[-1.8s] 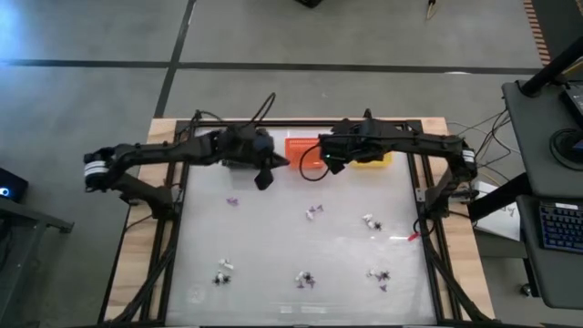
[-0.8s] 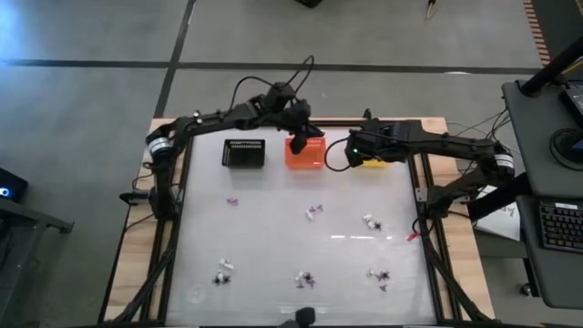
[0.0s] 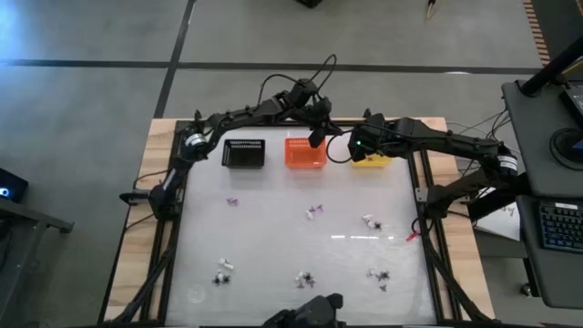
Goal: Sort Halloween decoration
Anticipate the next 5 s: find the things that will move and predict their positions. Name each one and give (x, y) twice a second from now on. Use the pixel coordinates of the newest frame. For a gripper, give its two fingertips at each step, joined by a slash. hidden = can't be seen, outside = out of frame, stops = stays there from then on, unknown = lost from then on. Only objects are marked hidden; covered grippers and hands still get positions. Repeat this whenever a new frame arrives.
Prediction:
robot's left gripper: (342, 133)/(342, 133) (352, 129)/(352, 129) (354, 132)/(354, 132) (355, 136)/(355, 136) (360, 146)/(360, 146) (360, 141)/(360, 141) (359, 141)/(360, 143) (354, 142)/(354, 145) (321, 138)/(321, 142) (301, 129)/(301, 134) (280, 118)/(279, 123)
robot's right gripper: (370, 141)/(376, 138) (370, 141)/(377, 139) (370, 141)/(376, 138) (366, 137)/(373, 134) (365, 136)/(372, 134) (365, 137)/(372, 134) (365, 137)/(372, 134) (362, 144)/(368, 141) (361, 167)/(366, 163) (366, 190)/(372, 186) (361, 212)/(365, 208)

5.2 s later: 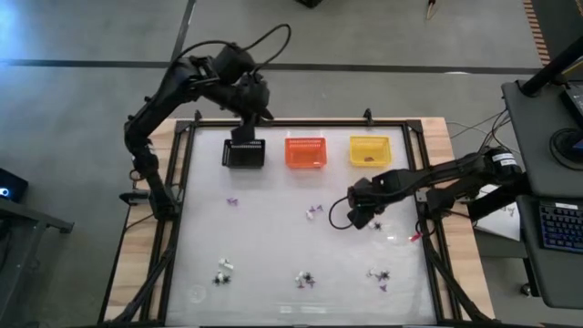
robot's left gripper: (272, 121)/(271, 126) (268, 121)/(267, 126) (269, 123)/(268, 128) (269, 123)/(268, 128) (267, 125)/(266, 130) (262, 129)/(261, 134) (259, 124)/(260, 129) (258, 121)/(258, 126) (253, 135)/(254, 139) (226, 165)/(228, 170) (225, 189)/(228, 194)
robot's right gripper: (363, 214)/(368, 210) (362, 218)/(366, 213) (365, 219)/(369, 215) (366, 220)/(368, 218) (356, 215)/(356, 214) (330, 185)/(331, 185) (315, 156)/(315, 155) (308, 151)/(308, 150) (310, 152)/(313, 148) (314, 152)/(317, 148) (316, 143)/(319, 139)

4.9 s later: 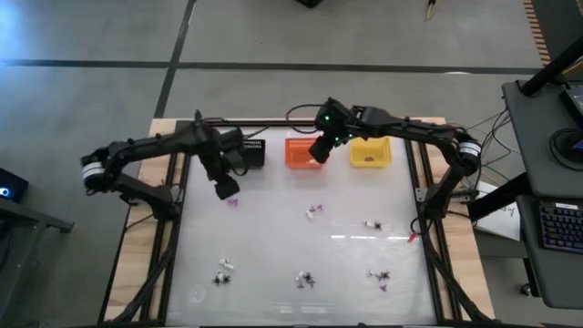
purple toy bat: (231, 200) hidden hidden hidden hidden hidden hidden hidden (275, 164) stops
robot's left gripper: (226, 187)/(228, 192) (223, 195)/(226, 200) (226, 198)/(228, 203) (227, 201)/(229, 205) (229, 201)/(230, 203) (233, 202)/(233, 202) (243, 192)/(243, 192) (265, 174)/(265, 174) (274, 168)/(274, 168) (277, 166)/(277, 166) (279, 165)/(279, 165)
robot's right gripper: (316, 144)/(319, 140) (324, 146)/(327, 142) (327, 148)/(331, 145) (327, 148)/(331, 145) (329, 149)/(332, 146) (329, 149)/(332, 146) (329, 153)/(332, 149) (300, 169)/(300, 165) (285, 163)/(286, 159) (281, 164)/(282, 160) (280, 162)/(281, 158)

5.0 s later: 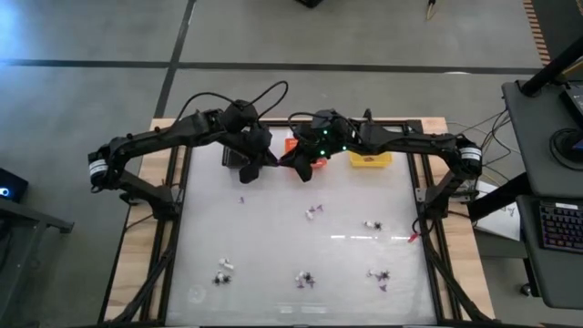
purple toy bat: (279, 162) hidden hidden hidden hidden hidden hidden hidden hidden (373, 154) hidden
robot's left gripper: (279, 165)/(279, 165) (281, 163)/(281, 163) (280, 164)/(280, 164) (278, 166)/(278, 166) (274, 168)/(274, 168) (270, 168)/(270, 168) (261, 170)/(261, 170) (259, 170)/(259, 170) (256, 172)/(256, 172) (246, 178)/(246, 178) (241, 180)/(241, 180)
robot's right gripper: (280, 163)/(281, 159) (278, 159)/(279, 157) (278, 158)/(278, 158) (279, 158)/(279, 158) (293, 163)/(293, 163) (337, 155)/(337, 155) (363, 150)/(363, 150) (373, 154)/(373, 154) (374, 151)/(378, 148) (359, 162)/(363, 160) (360, 190)/(363, 186)

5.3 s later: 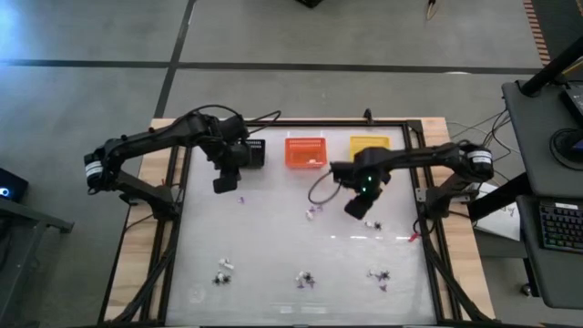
robot's right gripper: (366, 209)/(368, 206) (367, 224)/(370, 221) (364, 250)/(371, 246) (374, 267)/(382, 265) (368, 274)/(376, 273) (373, 275)/(373, 275) (355, 262)/(356, 262) (330, 215)/(331, 215) (317, 168)/(318, 168) (317, 147)/(317, 147) (317, 141)/(317, 141)

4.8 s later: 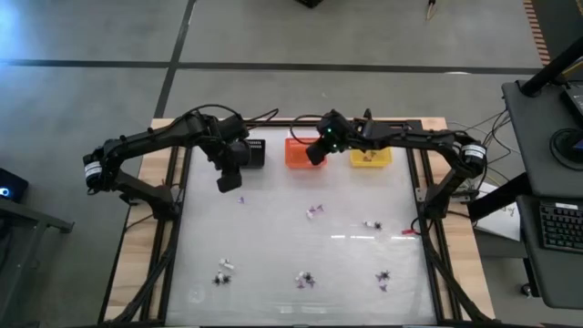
robot's left gripper: (240, 179)/(240, 179) (240, 179)/(240, 179) (246, 180)/(247, 184) (255, 201)/(254, 205) (240, 233)/(239, 237) (227, 265)/(227, 269) (223, 276)/(223, 280) (229, 279)/(229, 283) (226, 281)/(226, 284) (229, 283)/(229, 283) (230, 281)/(230, 281)
robot's right gripper: (315, 143)/(316, 143) (315, 141)/(318, 139) (325, 143)/(328, 141) (325, 153)/(328, 151) (329, 185)/(332, 182) (329, 203)/(332, 200) (328, 203)/(331, 201) (327, 205)/(331, 202) (328, 209)/(331, 206) stops

